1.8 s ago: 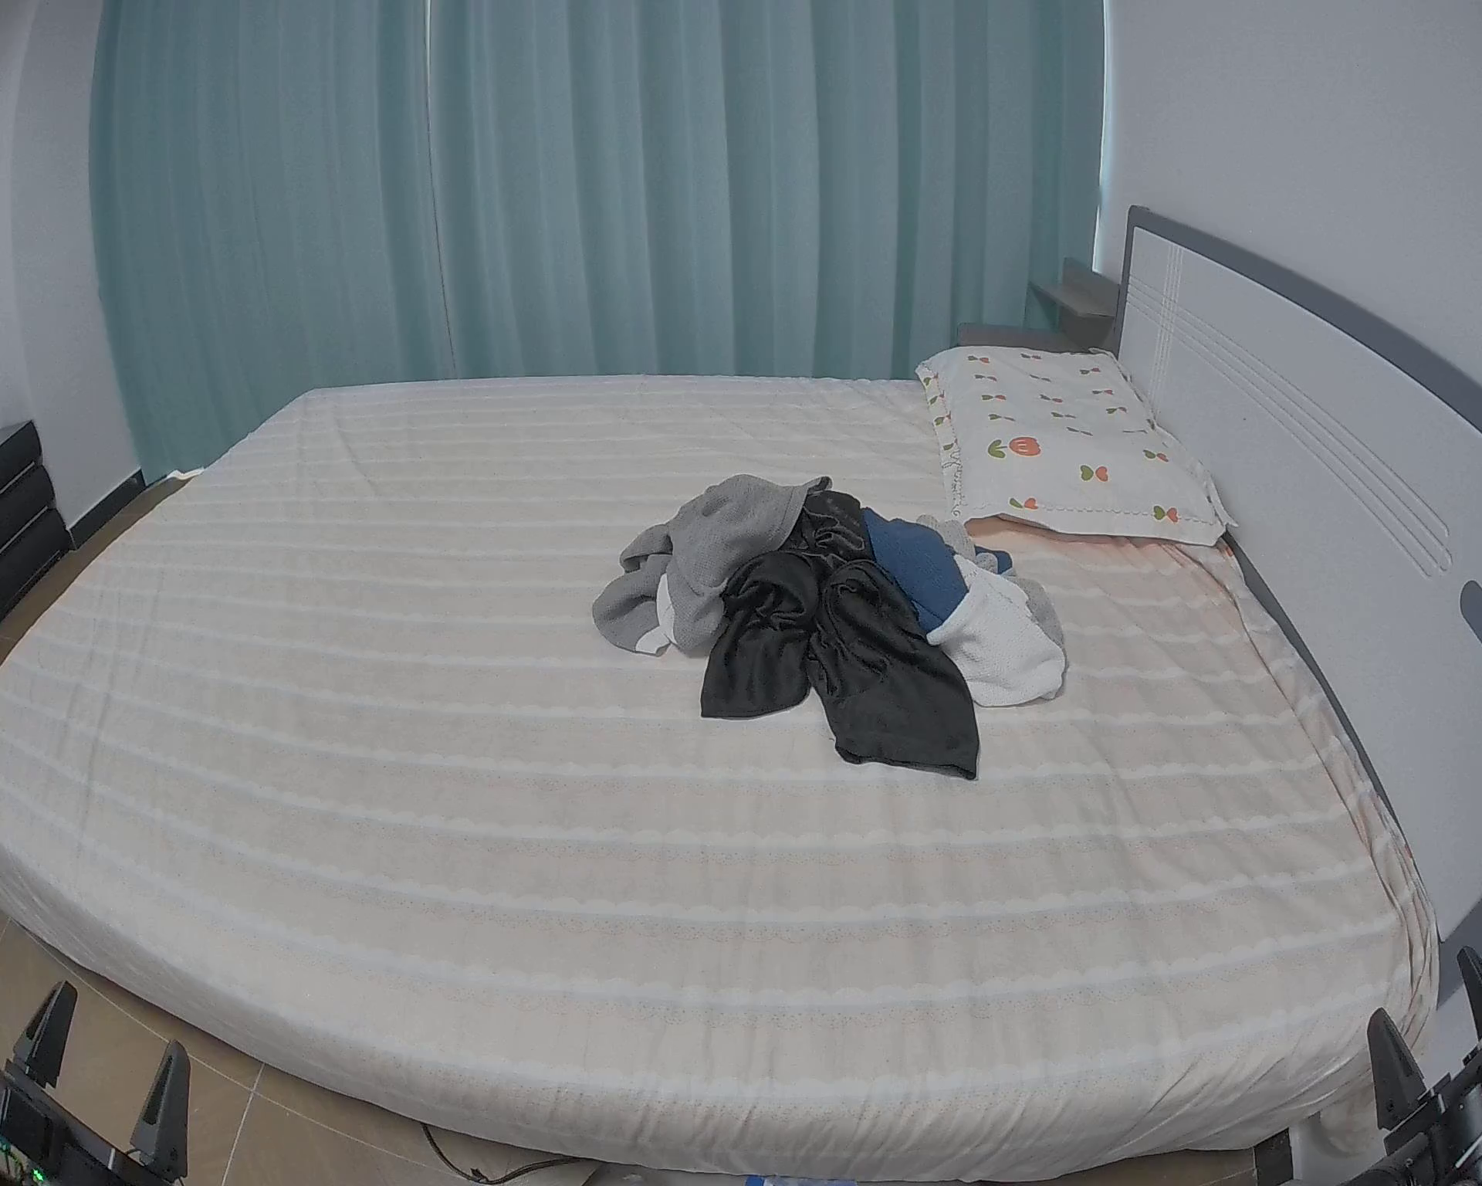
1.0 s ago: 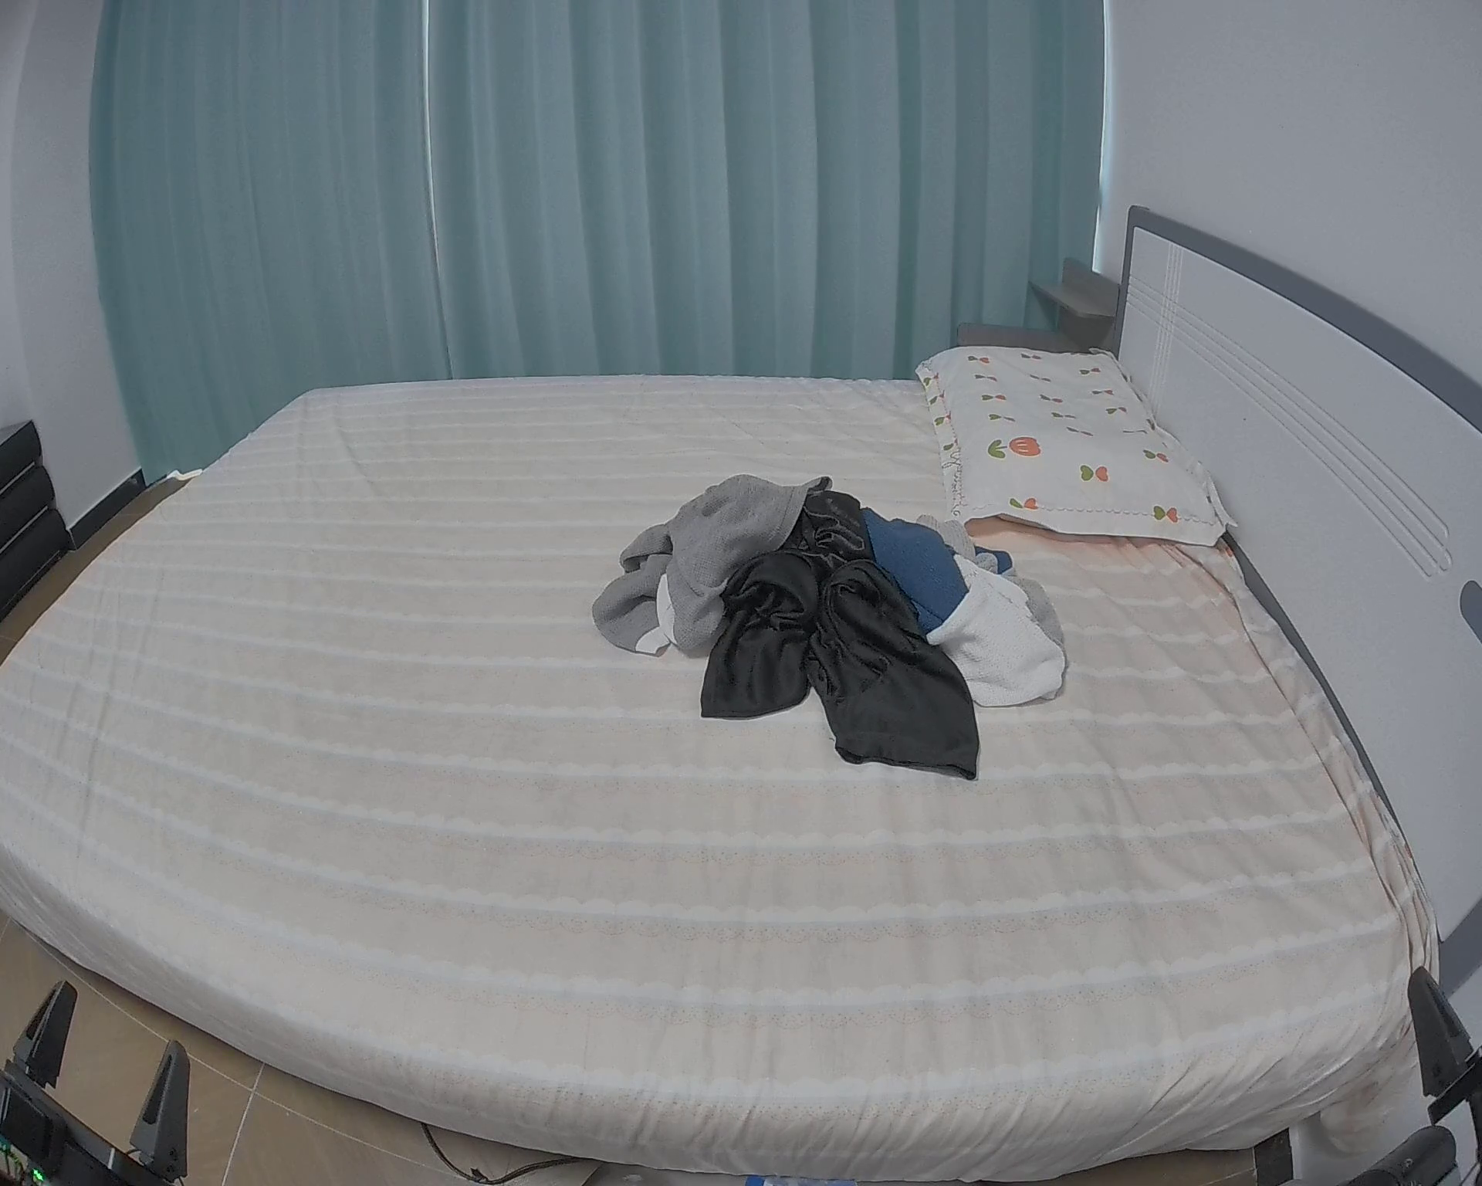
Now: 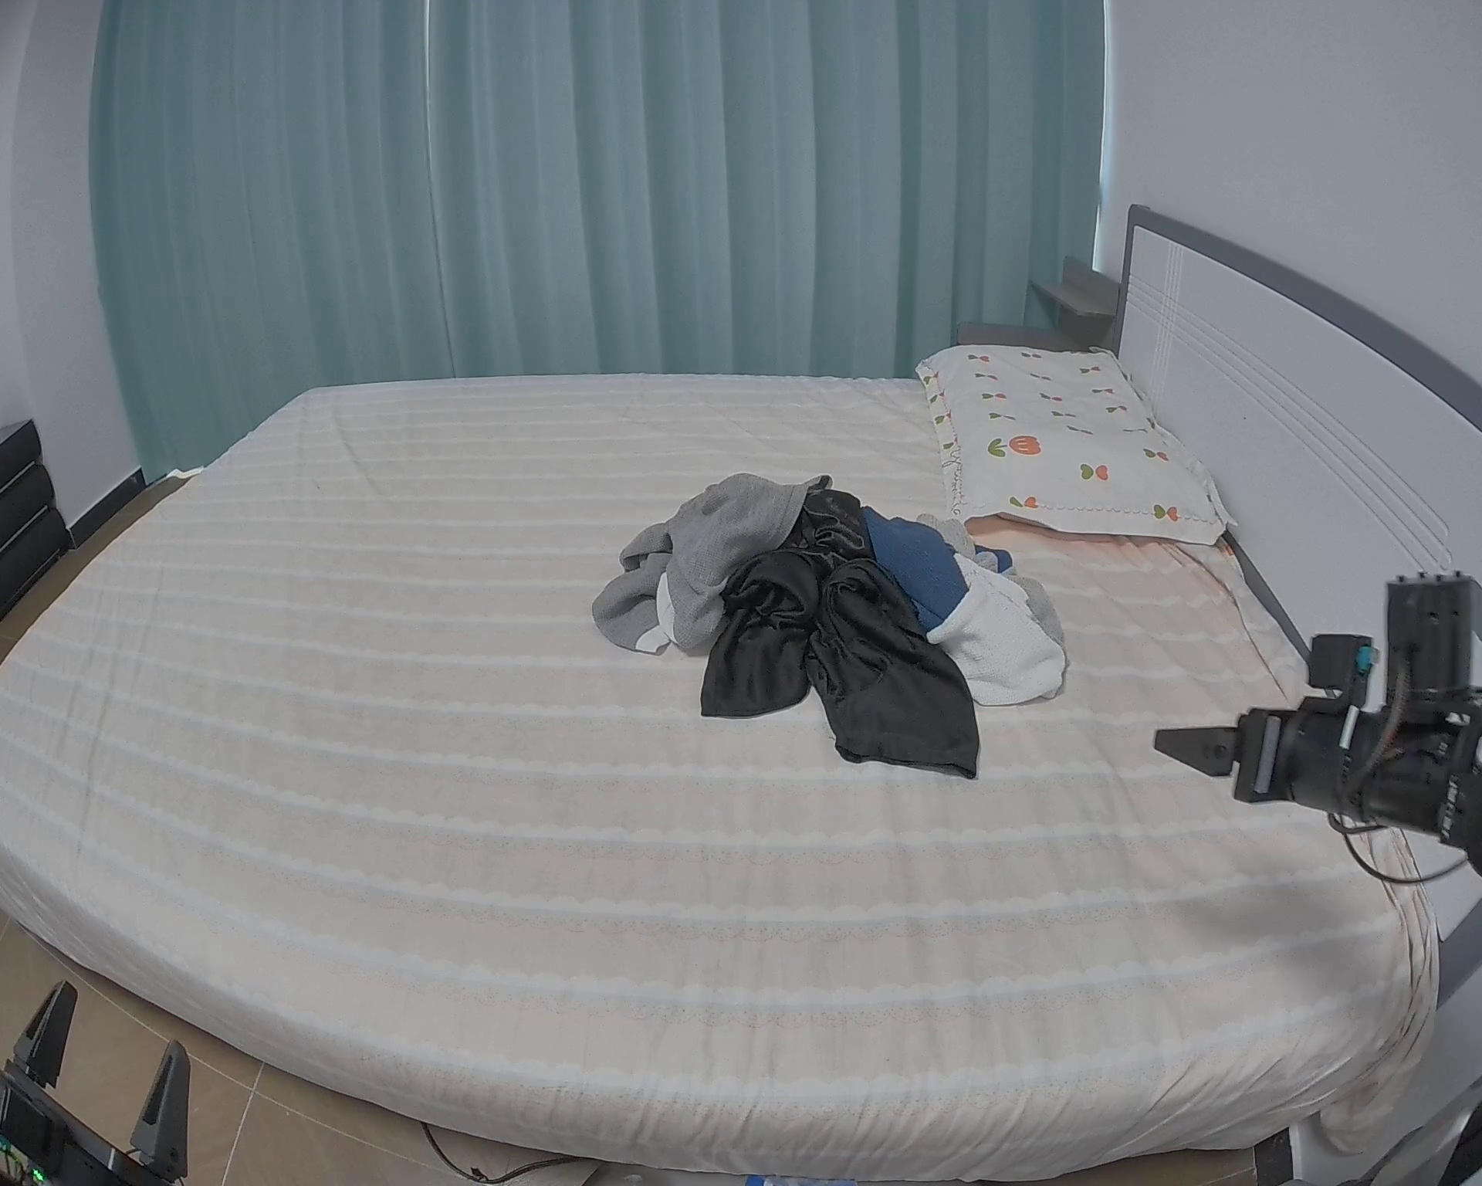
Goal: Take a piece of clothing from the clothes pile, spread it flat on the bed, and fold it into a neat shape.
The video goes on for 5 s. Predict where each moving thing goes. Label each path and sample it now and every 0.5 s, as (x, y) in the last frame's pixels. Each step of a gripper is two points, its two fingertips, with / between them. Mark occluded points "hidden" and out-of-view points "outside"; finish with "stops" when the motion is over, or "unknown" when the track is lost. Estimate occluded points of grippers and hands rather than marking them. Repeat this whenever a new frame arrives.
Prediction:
black T-shirt: (841, 658) (841, 658) (841, 658) (843, 660) (849, 667) (855, 673) (899, 684) (951, 697) (992, 708) (987, 714) (990, 701)
robot's left gripper: (74, 988)/(178, 1046) (74, 988)/(179, 1046) (74, 988)/(179, 1046) (74, 988)/(178, 1046) (74, 988)/(178, 1046) (74, 988)/(178, 1046) (74, 987)/(179, 1047) (74, 985)/(180, 1048) (45, 867)/(140, 942) (222, 897)/(325, 973) (403, 844)/(513, 899)
robot's right gripper: (1146, 712)/(1235, 718) (974, 658)/(1062, 679) (921, 698)/(1000, 728) (917, 719)/(953, 732) (934, 724)/(938, 727) (974, 741)/(978, 745) (1073, 571)/(1075, 577) (1141, 497)/(1141, 504) (1126, 518)/(1127, 525) (1112, 525)/(1113, 531) (1124, 496)/(1125, 502)

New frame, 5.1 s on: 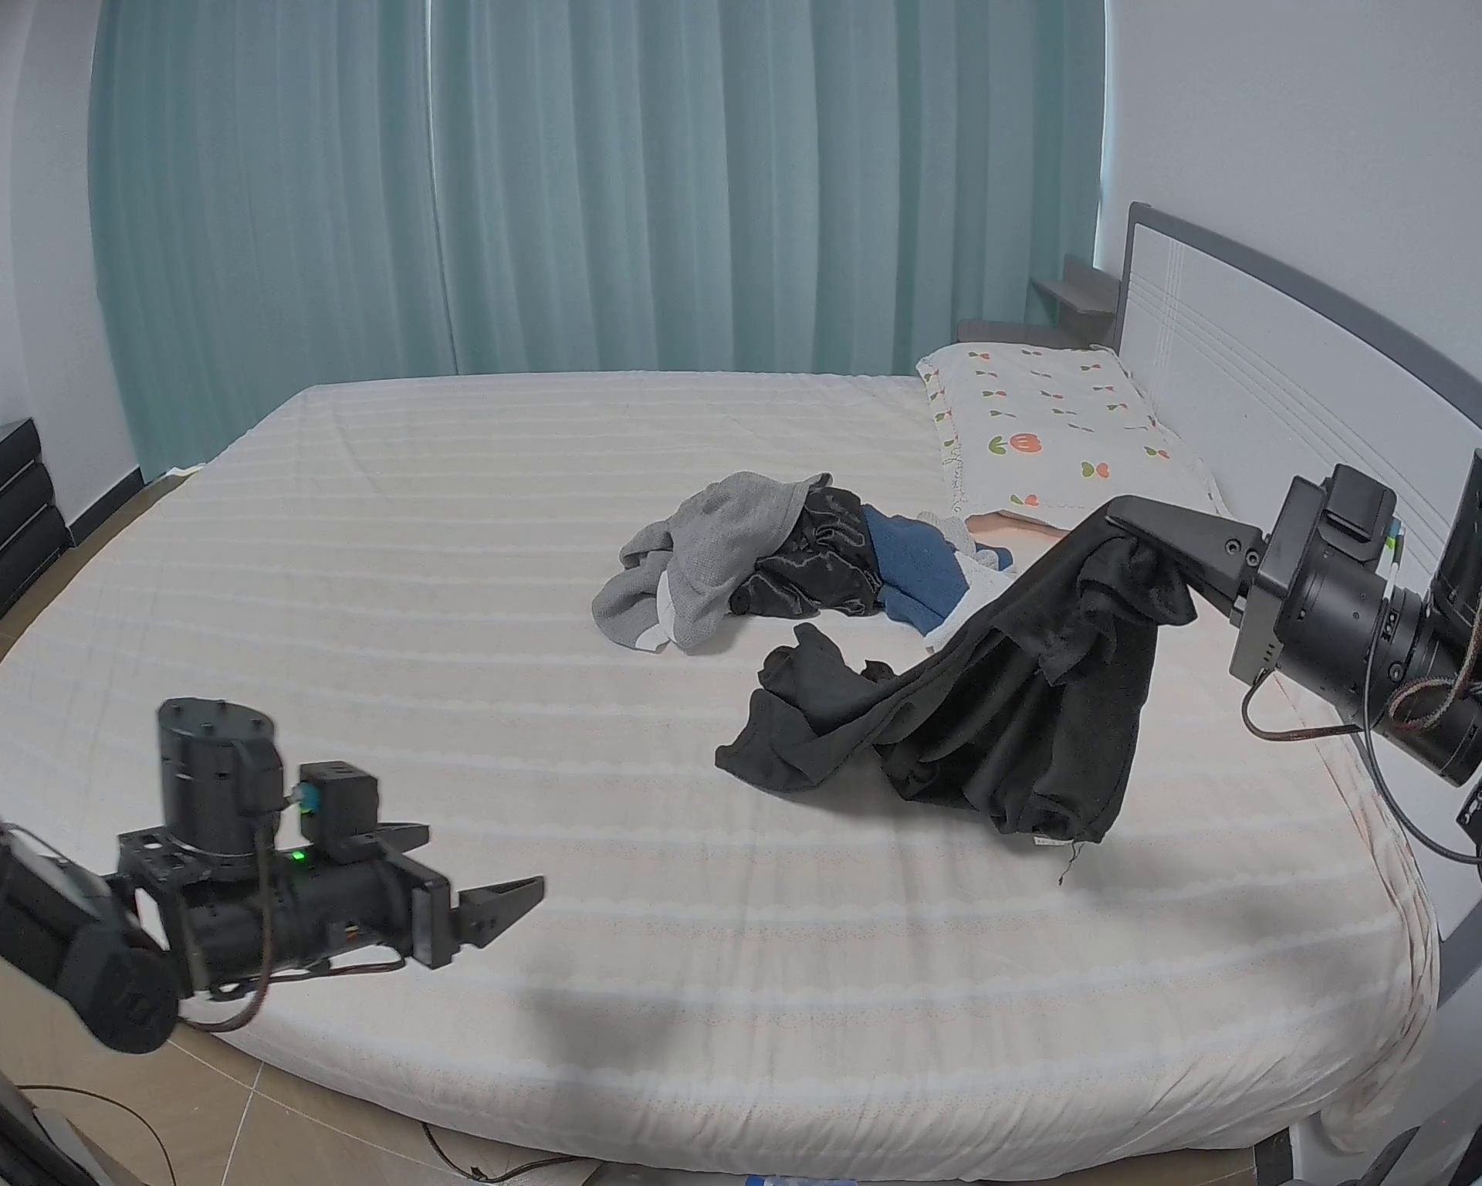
black T-shirt: (991, 695) (996, 676) (998, 669) (1002, 675) (966, 697) (919, 724) (873, 750) (852, 761) (837, 768) (828, 763) (847, 764)
robot's left gripper: (452, 832)/(565, 881) (650, 779)/(762, 811) (714, 771)/(815, 791) (748, 762)/(779, 761) (708, 750)/(714, 748) (632, 574)/(639, 570) (621, 659)/(627, 654) (626, 750)/(631, 745) (616, 775)/(621, 771) (613, 765)/(618, 760) (600, 749)/(605, 744)
robot's right gripper: (1128, 485)/(1129, 491) (1133, 447)/(1134, 454) (1138, 433)/(1138, 440) (1133, 442)/(1134, 449) (1098, 475)/(1099, 481) (1042, 365)/(1044, 371) (1004, 537)/(1006, 542) (976, 616)/(979, 621) stops

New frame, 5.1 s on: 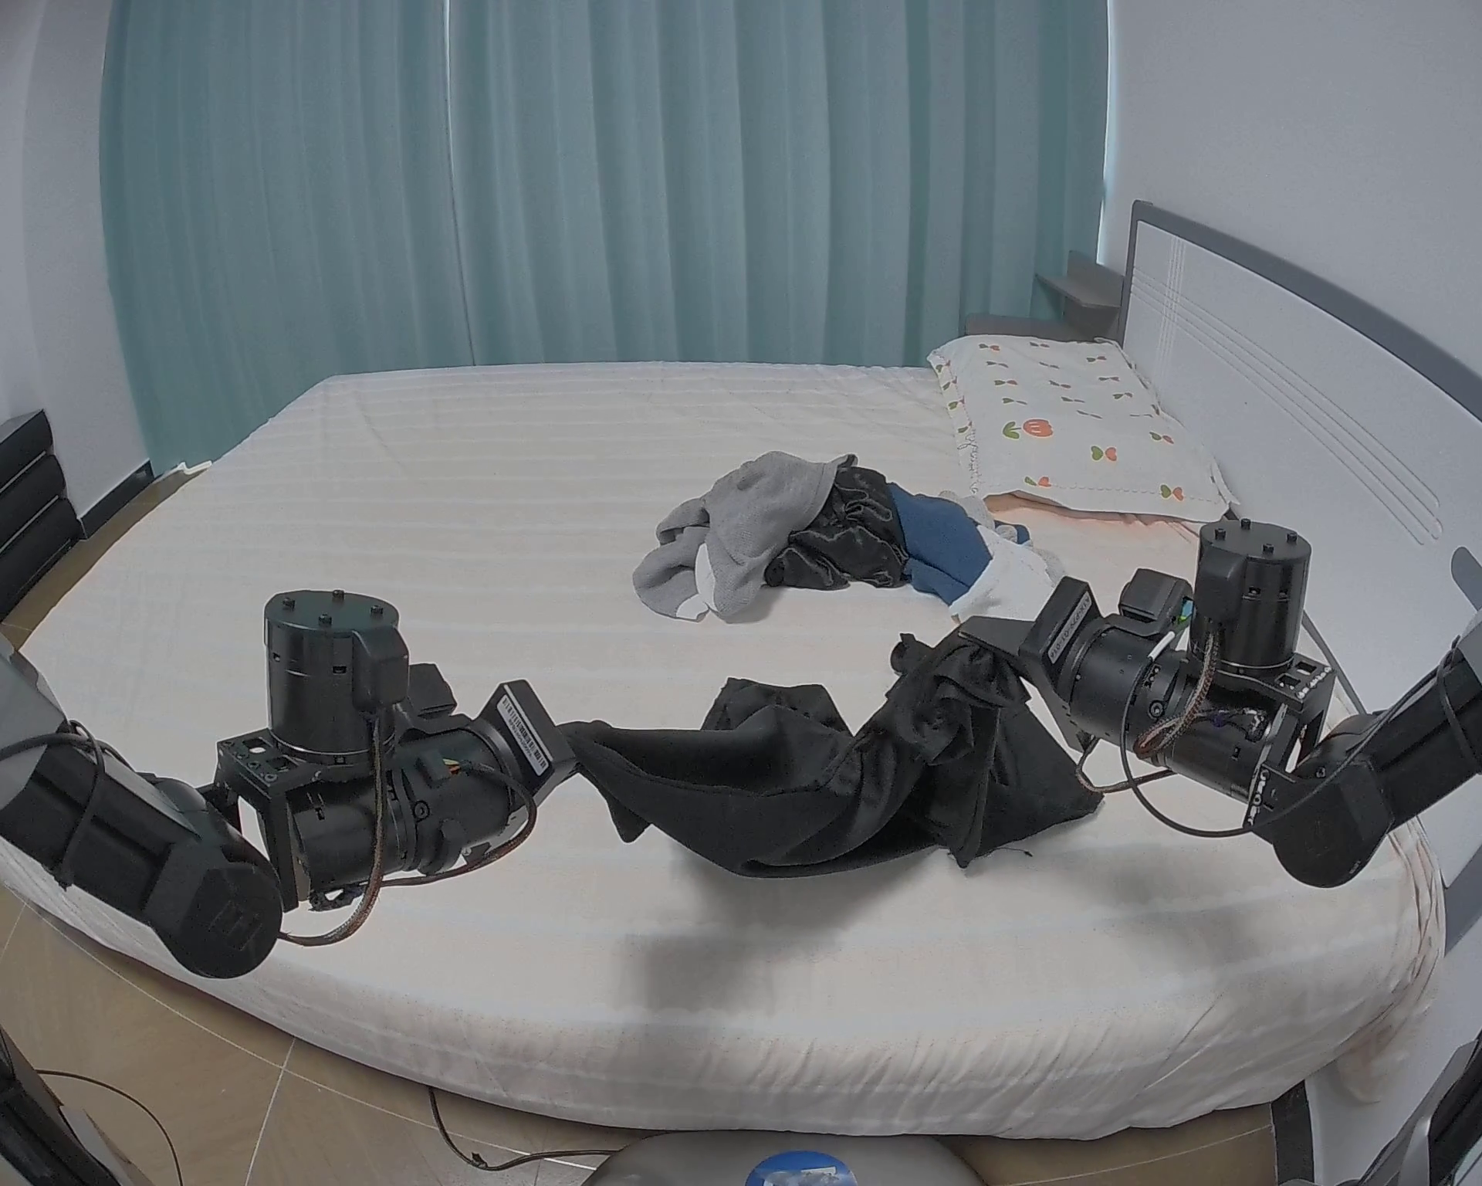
black T-shirt: (852, 764) (892, 760) (894, 762) (898, 767) (903, 771) (905, 776) (910, 786) (892, 778) (857, 669) (831, 602) (826, 634)
robot's left gripper: (598, 748)/(603, 742) (586, 734)/(591, 728) (583, 729)/(587, 723) (580, 726)/(585, 720) (579, 724)/(584, 718) (576, 720)/(581, 714) (580, 717)/(585, 711) (562, 721)/(567, 715) (452, 585)/(456, 577) (429, 340)/(434, 330) (526, 410)/(531, 403)
robot's right gripper: (974, 609)/(977, 614) (984, 586)/(987, 592) (986, 581)/(989, 586) (989, 578)/(992, 584) (989, 577)/(992, 582) (988, 582)/(991, 587) (1020, 599)/(1023, 604) (1084, 601)/(1086, 607) (1242, 394)/(1243, 403) (1252, 110)/(1253, 118) (1119, 216)/(1122, 223)

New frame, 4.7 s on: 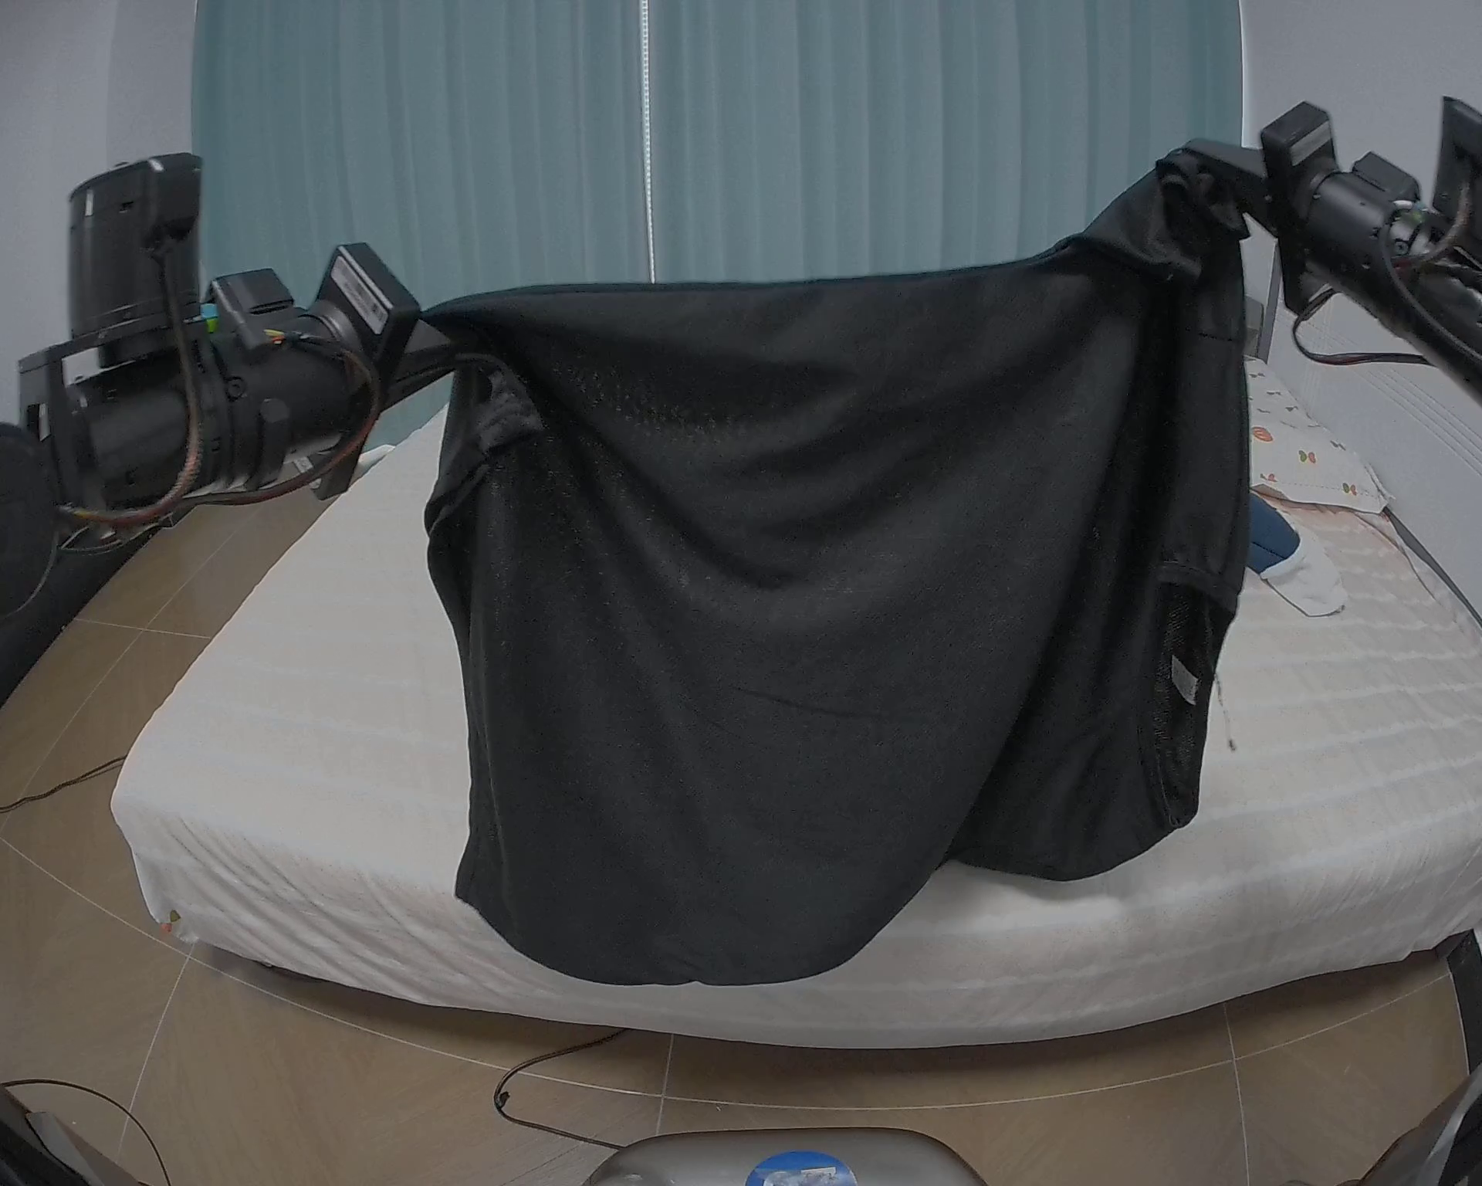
black T-shirt: (822, 588) (828, 664) (826, 744) (821, 823) (816, 847) stops
robot's left gripper: (476, 359)/(481, 350) (549, 436)/(554, 429) (588, 542)/(592, 537) (605, 605)/(616, 593) (553, 710)/(620, 644) (532, 768)/(600, 702) (527, 779)/(592, 706) (512, 790)/(569, 706) (509, 808)/(552, 716) (507, 822)/(550, 731) (511, 837)/(558, 748)
robot's right gripper: (1182, 153)/(1184, 161) (1092, 268)/(1095, 274) (1043, 372)/(1046, 377) (1001, 471)/(1010, 483) (973, 578)/(1038, 634) (1016, 603)/(1078, 659) (1027, 568)/(1080, 631) (993, 632)/(1061, 681) (925, 706)/(1010, 735) (973, 725)/(988, 729) (1063, 679)/(1067, 681)

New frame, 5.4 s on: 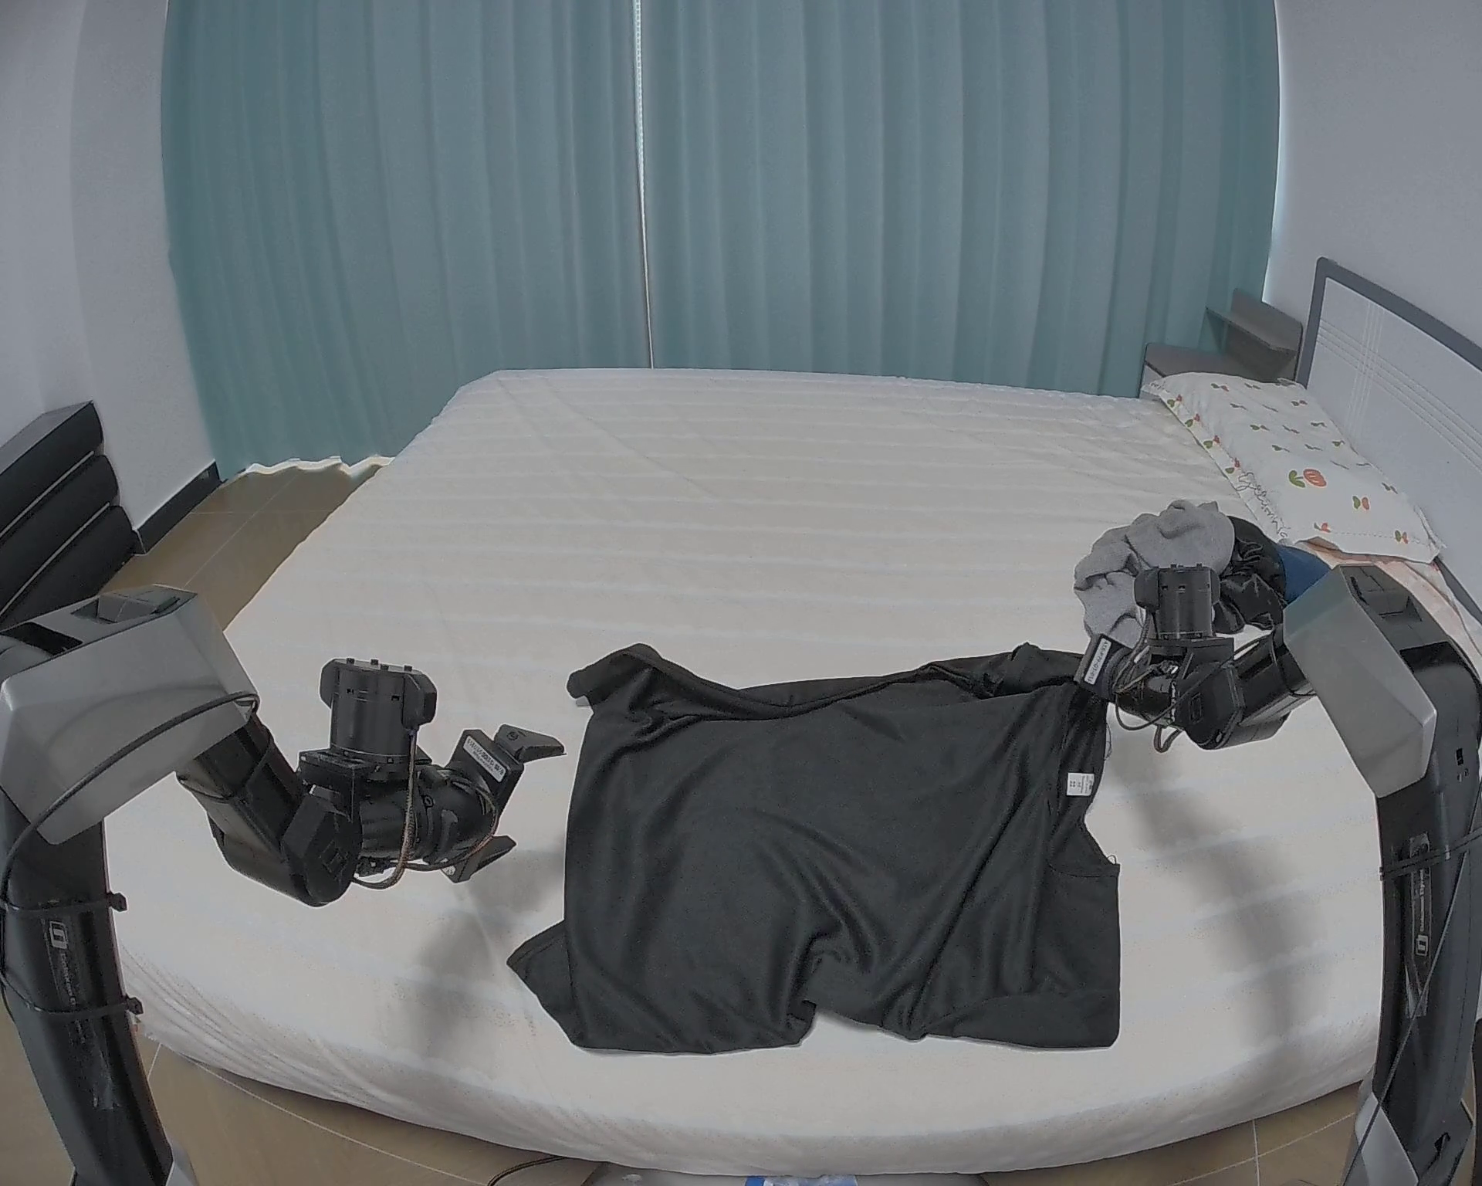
black T-shirt: (824, 852) (824, 852) (824, 845) (822, 794) (810, 775) (790, 777) (772, 782) (769, 783) (767, 783) (763, 781) (758, 768)
robot's left gripper: (511, 841)/(558, 752) (514, 853)/(564, 764) (515, 870)/(567, 780) (515, 892)/(569, 802) (520, 894)/(573, 803) (482, 893)/(547, 814) (468, 905)/(534, 832) (491, 875)/(512, 856) (483, 868)/(487, 865) (443, 823)/(447, 819) (416, 773)/(420, 769)
robot's right gripper: (1107, 669)/(1112, 671) (1070, 650)/(1134, 698) (1094, 705)/(1151, 762) (1098, 752)/(1142, 826) (1093, 767)/(1134, 842) (1074, 787)/(1119, 860) (1065, 793)/(1111, 864) (1055, 793)/(1103, 863) (1019, 820)/(1079, 877) (997, 827)/(1030, 854) (1026, 750)/(1029, 753)

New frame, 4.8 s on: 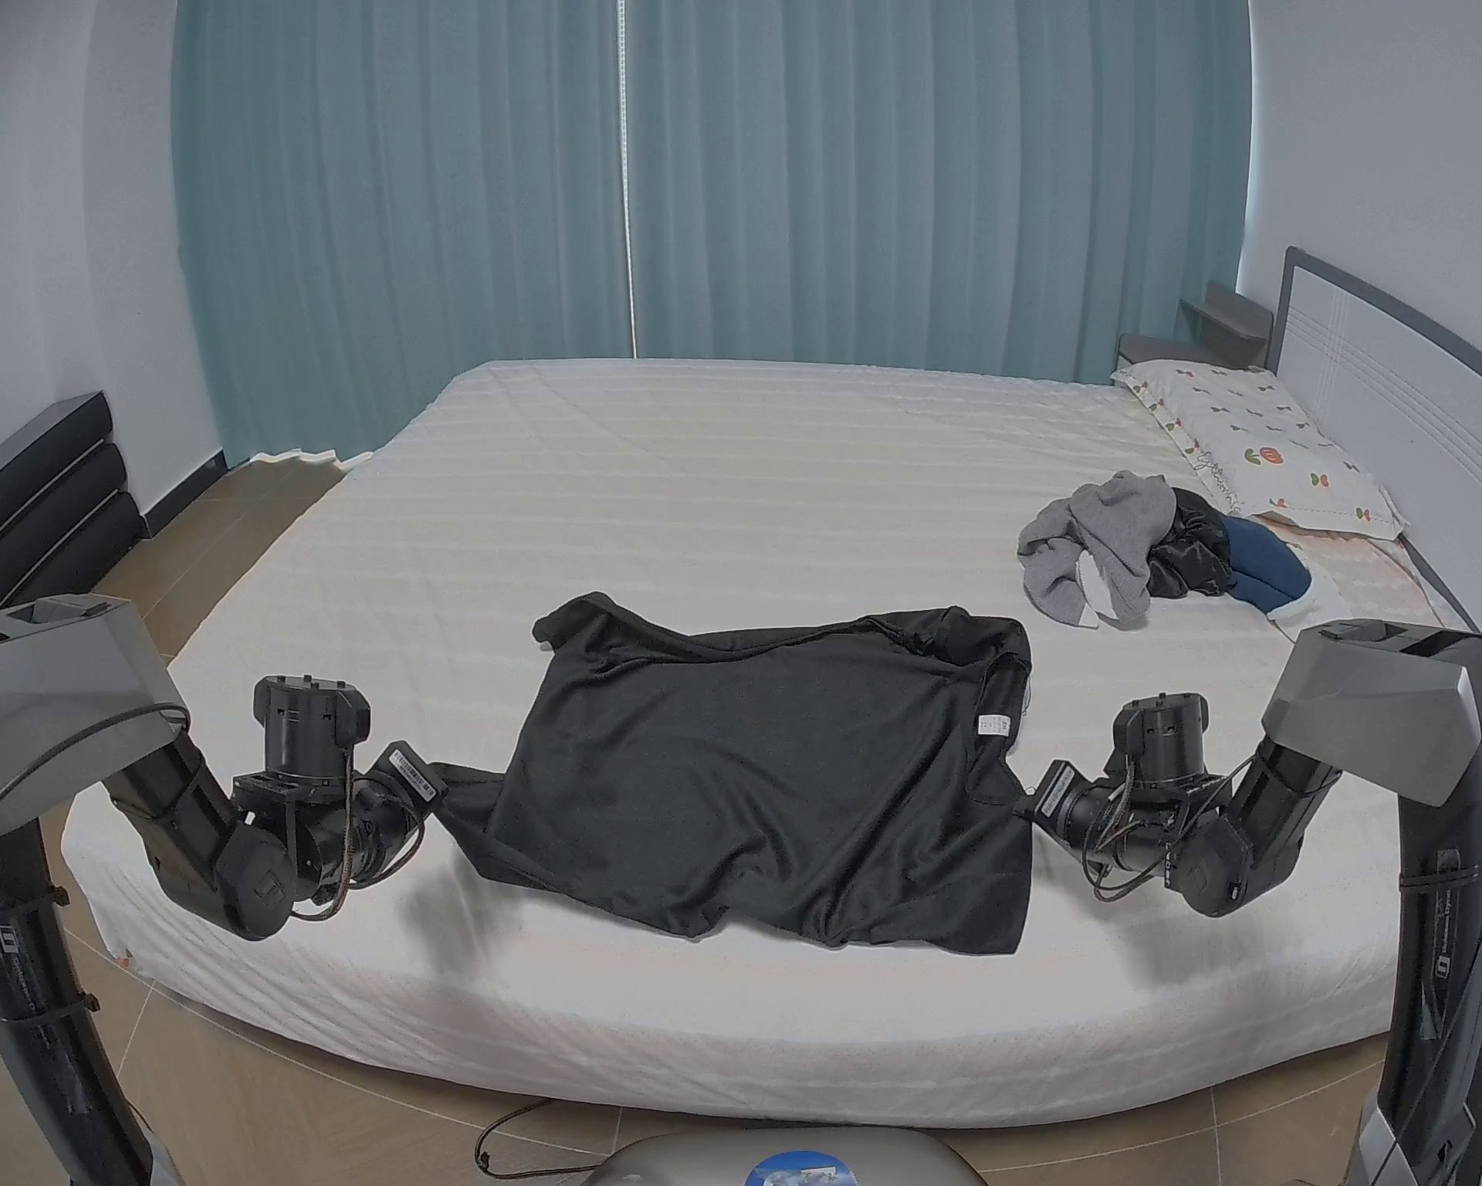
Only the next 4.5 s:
black T-shirt: (762, 778) (753, 753) (743, 739) (745, 737) (746, 737) (746, 737) (749, 738) (763, 760) (777, 799) (779, 824)
robot's left gripper: (426, 794)/(429, 789) (404, 733)/(406, 728) (400, 741)/(402, 737) (407, 756)/(409, 751) (408, 762)/(410, 757) (409, 763)/(411, 759) (410, 768)/(412, 764) (426, 828)/(429, 824) (417, 910)/(422, 907) (415, 959)/(428, 954)
robot's right gripper: (1023, 787)/(1026, 790) (1021, 681)/(1024, 684) (1006, 641)/(1009, 645) (978, 646)/(1034, 706) (956, 754)/(1021, 800) (904, 792)/(975, 819) (969, 827)/(973, 828) (1044, 868)/(1048, 870) (1123, 954)/(1126, 954) (1118, 1026)/(1127, 1024)

